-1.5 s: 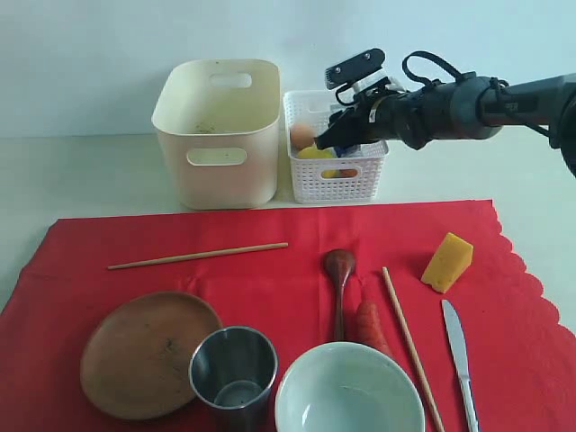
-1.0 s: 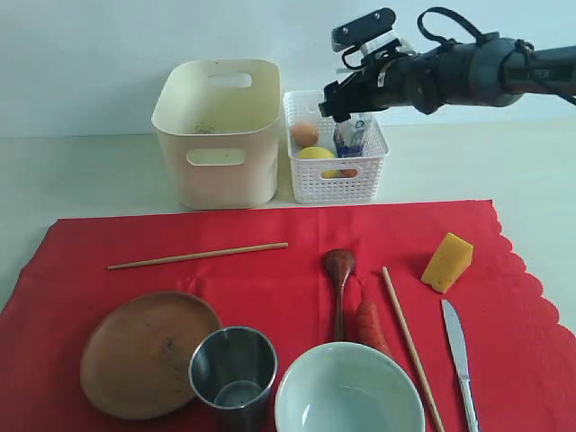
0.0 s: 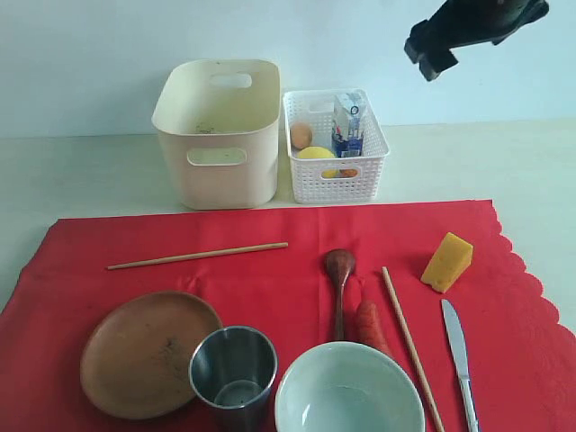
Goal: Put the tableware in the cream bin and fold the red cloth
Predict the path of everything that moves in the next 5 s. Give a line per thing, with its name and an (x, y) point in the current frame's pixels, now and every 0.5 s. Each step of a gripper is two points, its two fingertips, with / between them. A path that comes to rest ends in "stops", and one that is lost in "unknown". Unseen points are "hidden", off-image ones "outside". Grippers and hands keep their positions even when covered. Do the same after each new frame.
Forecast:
yellow cheese wedge: (447, 262) (447, 262) (447, 262) (447, 262) (444, 269) (443, 231) (422, 172) (396, 80) (360, 108) (320, 131) (319, 135)
robot's right gripper: (425, 72)/(488, 38) (443, 75)/(514, 45) (457, 222)/(524, 195) (405, 261)/(487, 258) (415, 260)/(455, 259) (416, 233)/(446, 227) (393, 158)/(422, 151) (368, 57)/(397, 51) (336, 88)/(361, 82) (299, 110)/(322, 102) (298, 114)/(321, 104)

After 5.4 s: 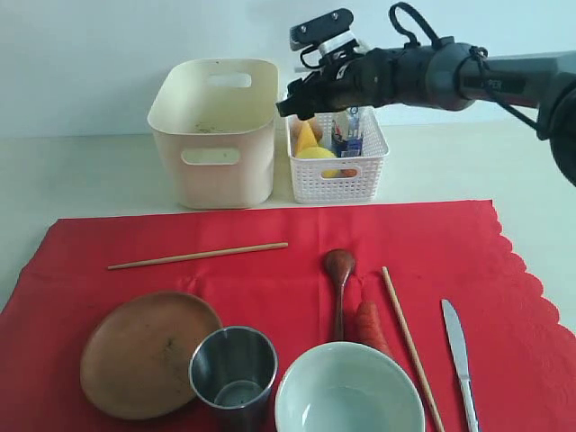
red sausage: (373, 335) (373, 335) (373, 335) (373, 335) (373, 335) (373, 335) (373, 335) (373, 335) (373, 335) (379, 305) (377, 252)
robot's right gripper: (291, 100)/(329, 84) (304, 64)/(346, 43) (332, 60)/(377, 37) (365, 70)/(416, 47) (310, 131)/(353, 119) (312, 175)/(355, 154) (338, 263)/(381, 242) (343, 321)/(388, 302) (345, 346)/(388, 330) (366, 325)/(391, 312) (351, 252)/(377, 240)

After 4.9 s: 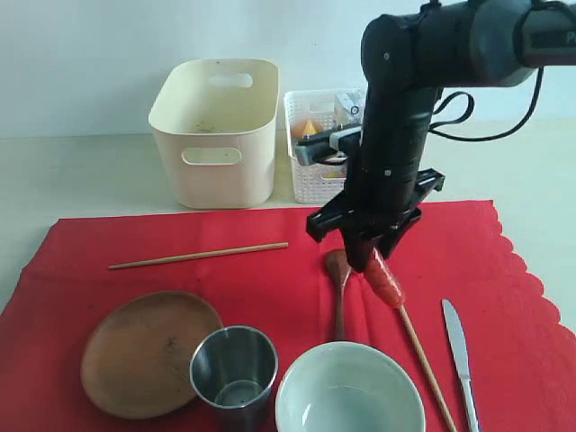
red sausage: (380, 274) (367, 166) (348, 90) (337, 125) (339, 150) (342, 160) (342, 160) (342, 160) (342, 160) (342, 160) hidden
robot's right gripper: (354, 269)/(379, 257) (343, 164)/(370, 152) (318, 53)/(346, 45) (317, 117)/(340, 110) (327, 138)/(356, 129) (327, 98)/(373, 84) (351, 77)/(403, 61) (380, 55)/(439, 37) (342, 70)/(398, 61) (280, 132)/(334, 113) (294, 201)/(343, 174)

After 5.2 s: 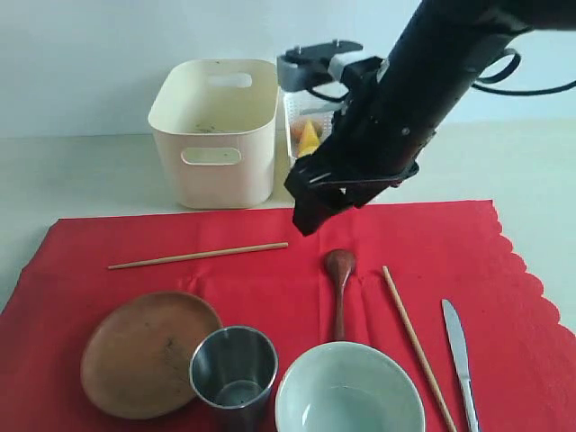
dark wooden spoon: (339, 293) (339, 293) (339, 293) (347, 286) (347, 248) (341, 160) (325, 81) (300, 46) (288, 36) (252, 40) (223, 54)
robot's right gripper: (300, 229)/(350, 204) (336, 273)/(370, 257) (324, 299)/(358, 286) (344, 296)/(352, 292) (335, 250)/(343, 247) (329, 155)/(338, 151) (318, 75)/(328, 73) outside outside (229, 15)/(238, 12) (216, 53)/(224, 50)

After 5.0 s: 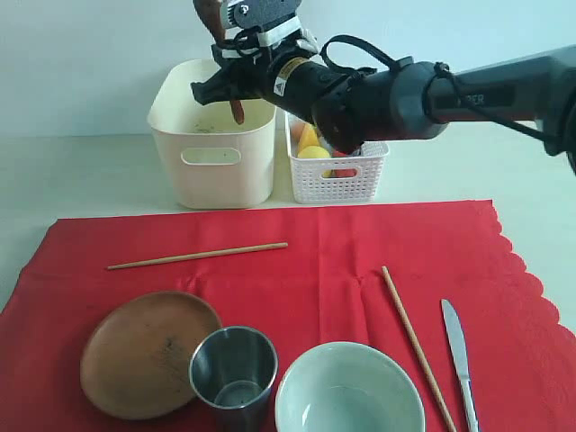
dark wooden spoon: (223, 54) (229, 95) hidden hidden hidden hidden hidden hidden hidden hidden hidden
wooden chopstick: (419, 351) (419, 351) (419, 351) (419, 351) (426, 352) (437, 353) (447, 354) (445, 321) (373, 191) (312, 87) (271, 61)
steel table knife: (461, 367) (461, 367) (461, 367) (461, 367) (465, 368) (472, 369) (480, 370) (486, 370) stops
robot's right gripper: (216, 53)/(224, 50) (225, 104)/(241, 96) (234, 73)/(262, 60) (306, 86)/(336, 66) (386, 208)/(416, 191) (379, 282)/(408, 268) (382, 309)/(401, 299) (382, 263)/(386, 261) (322, 105)/(327, 104) outside outside

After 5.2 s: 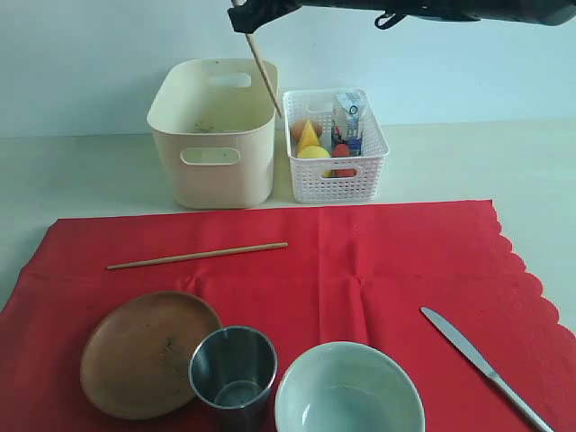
wooden chopstick: (255, 50) (232, 50) (251, 45) (273, 25) (251, 45) (228, 113) (217, 153) (219, 158) hidden hidden hidden
wooden chopstick: (198, 256) (198, 256) (198, 256) (198, 256) (198, 256) (198, 256) (198, 256) (198, 256) (198, 256) (198, 256) (201, 244)
robot's right gripper: outside outside outside outside outside (223, 33)/(233, 11) (216, 9)/outside (233, 116)/(241, 85) (215, 228)/(222, 193) (233, 264)/(239, 232) (241, 241)/(242, 237)

